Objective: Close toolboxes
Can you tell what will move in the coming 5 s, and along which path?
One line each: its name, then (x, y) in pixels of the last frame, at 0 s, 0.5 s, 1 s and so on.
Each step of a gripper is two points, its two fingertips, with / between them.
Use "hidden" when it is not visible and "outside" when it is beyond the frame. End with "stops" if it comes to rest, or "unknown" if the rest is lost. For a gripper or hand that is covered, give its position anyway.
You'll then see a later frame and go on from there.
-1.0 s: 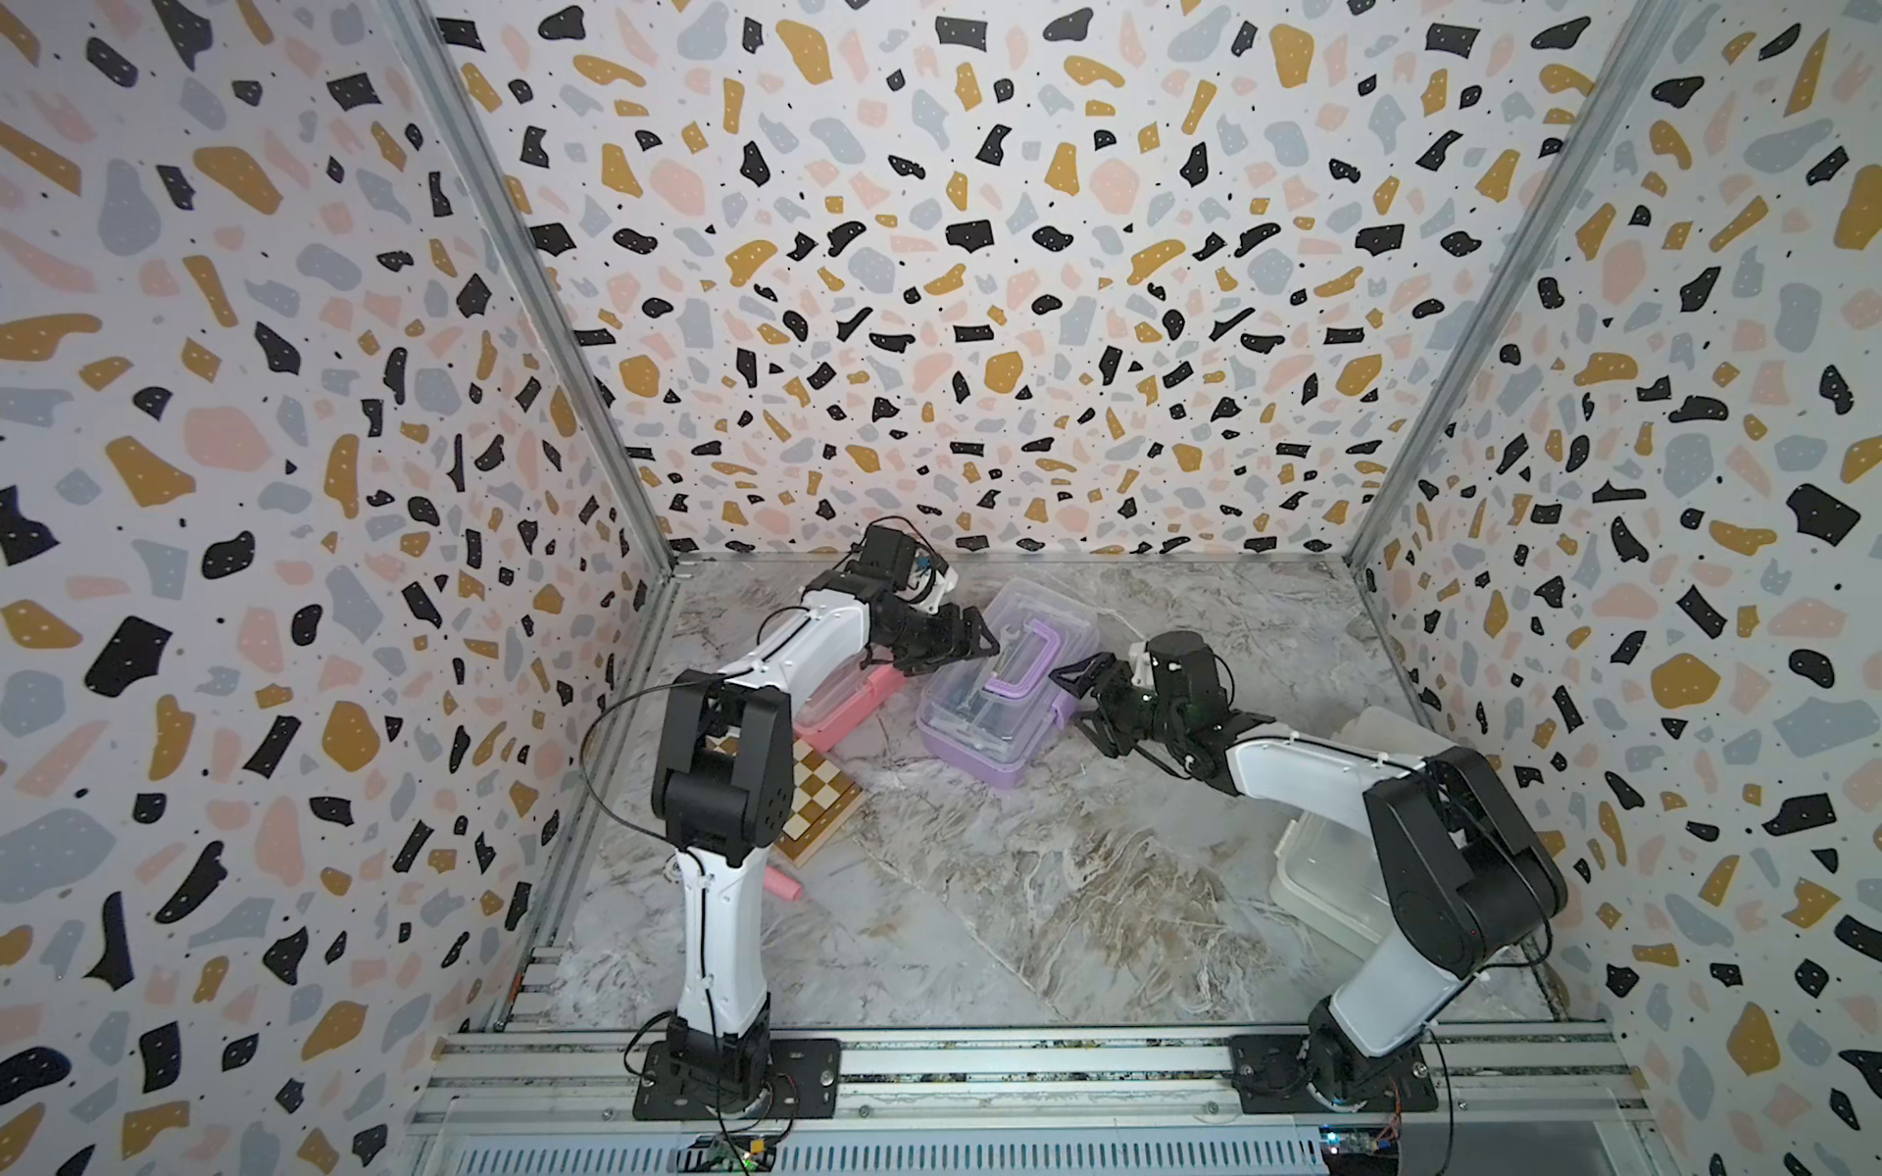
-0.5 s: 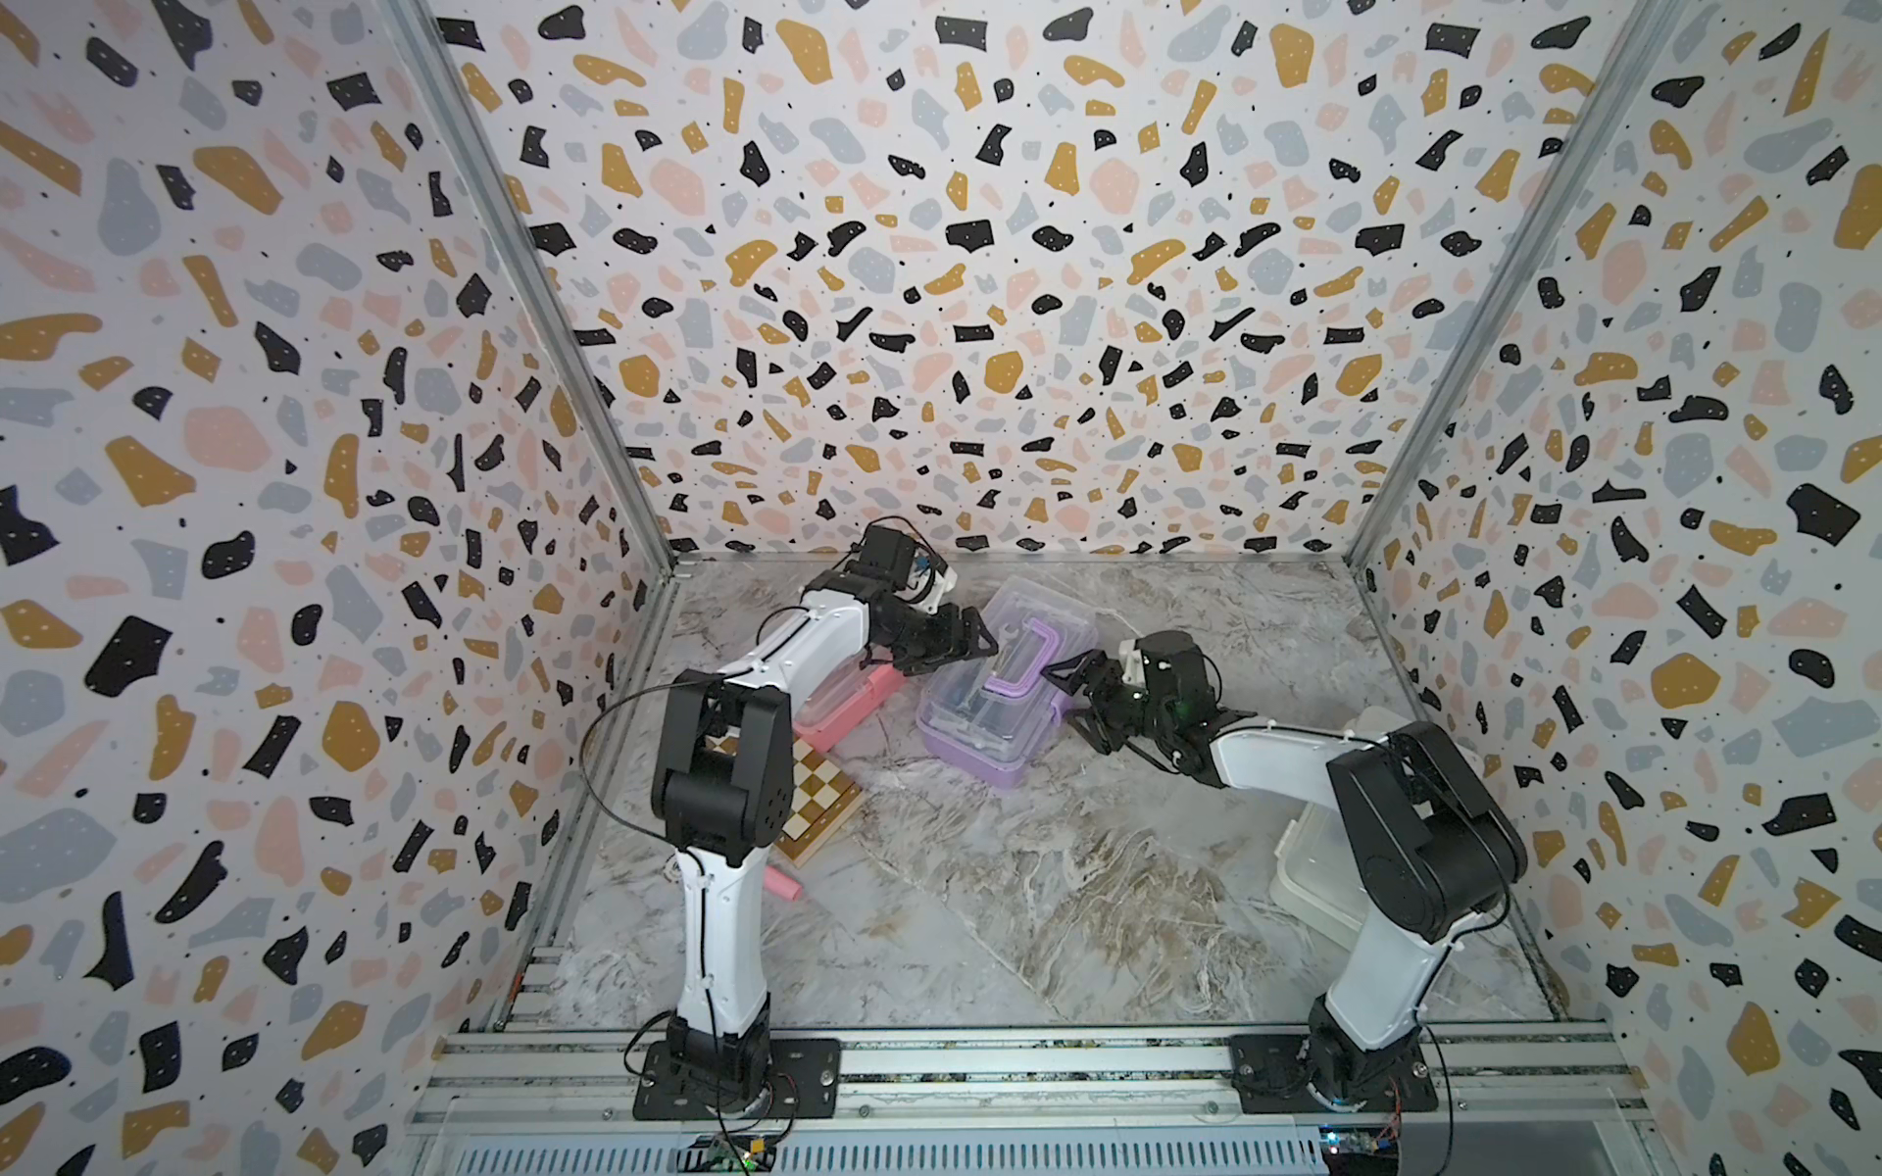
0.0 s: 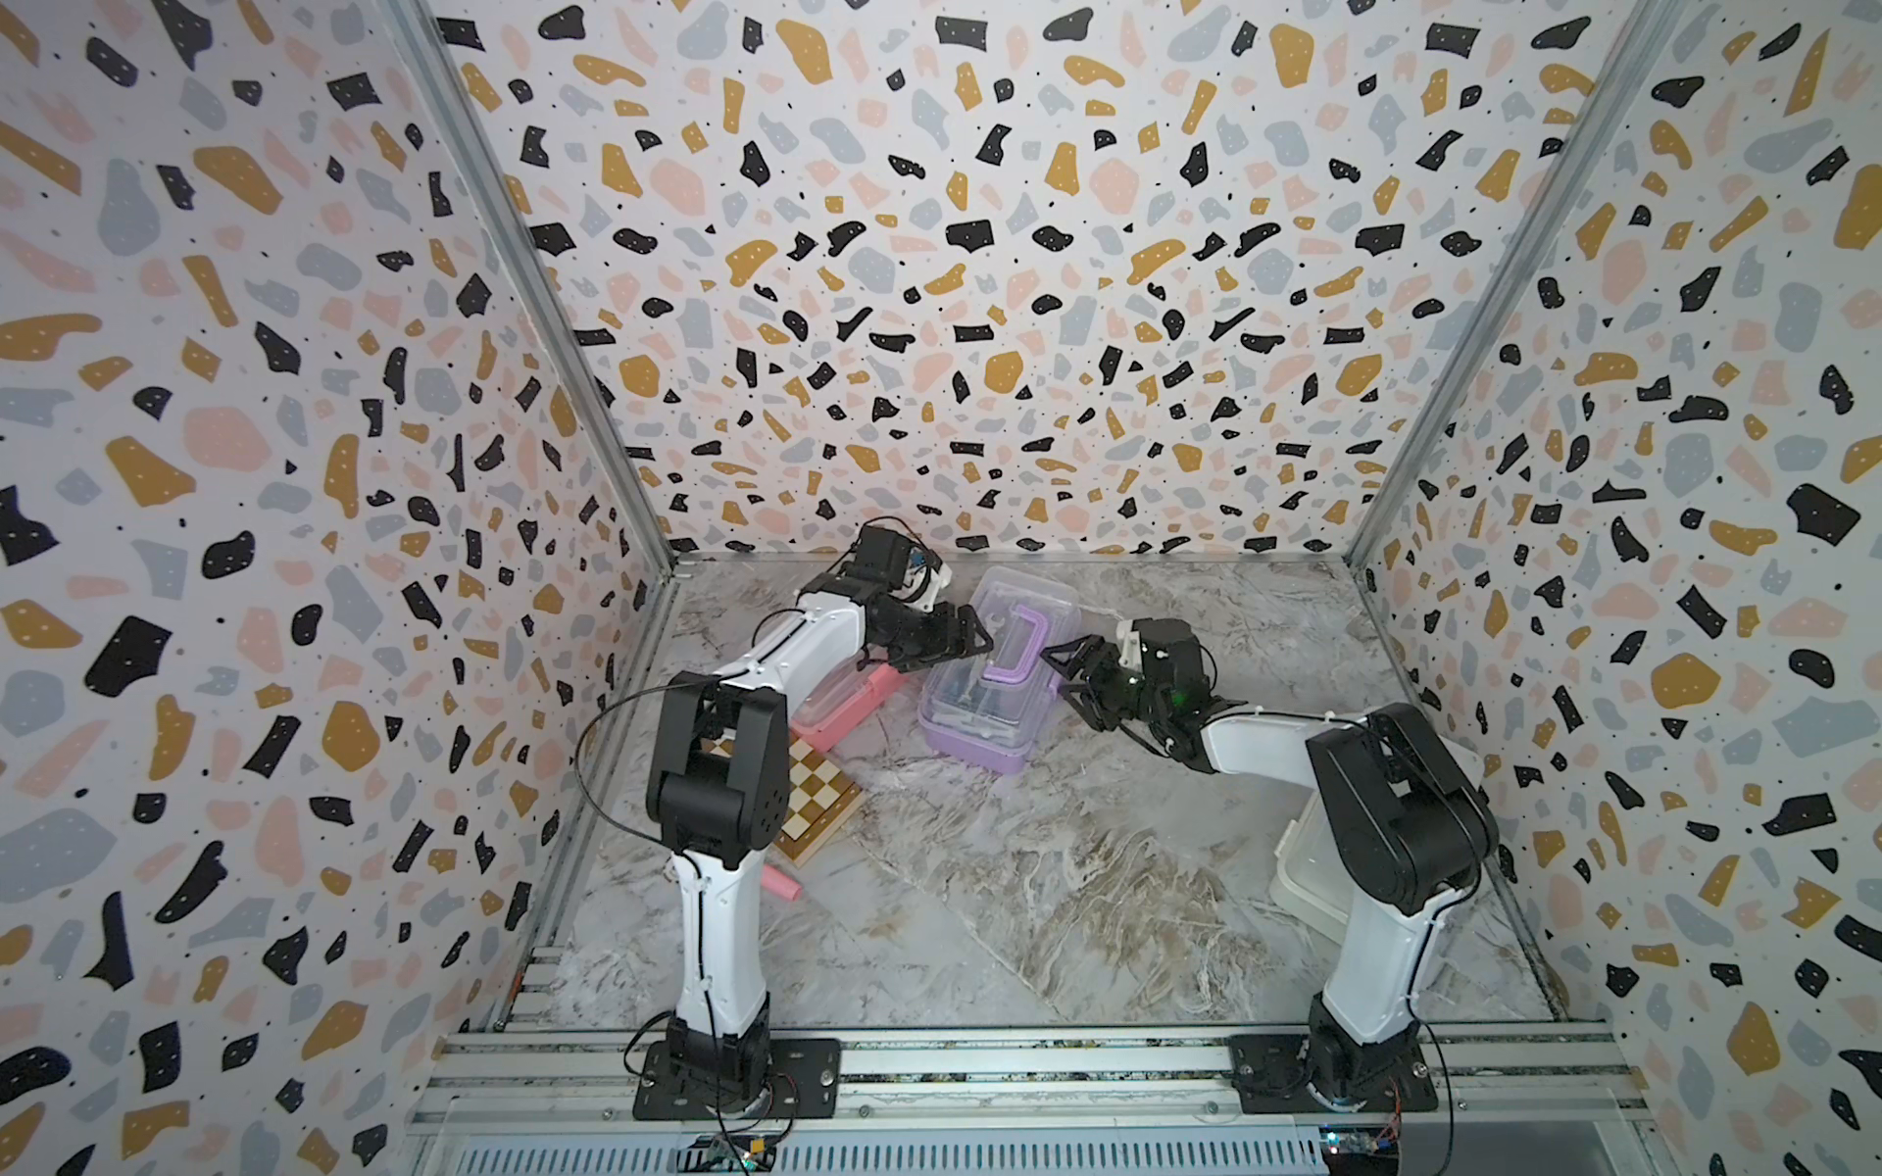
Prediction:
white toolbox with clear lid: (1370, 835) (1370, 835) (1366, 833) (1360, 831) (1308, 784) (1218, 701) (1206, 691) (1206, 691) (1206, 691) (1206, 691) (1187, 684)
left gripper: (988, 650)/(976, 620) (1015, 635)/(999, 606) (1013, 643)/(995, 613) (992, 666)/(972, 634) (975, 673)/(951, 641) (934, 652)/(911, 620) (877, 662)/(858, 631) (835, 738)/(827, 703) (819, 764)/(816, 727) (822, 777)/(817, 743) (826, 777)/(820, 744)
right gripper: (1044, 653)/(1059, 691) (1155, 661)/(1174, 678) (1229, 690)/(1249, 699) (1279, 733)/(1297, 742) (1269, 723)/(1287, 732) (1200, 649)/(1214, 667) (1224, 657)/(1230, 686) (1263, 712)/(1261, 746) (1285, 679)/(1279, 716) (1274, 703)/(1268, 741) (1247, 711)/(1241, 752)

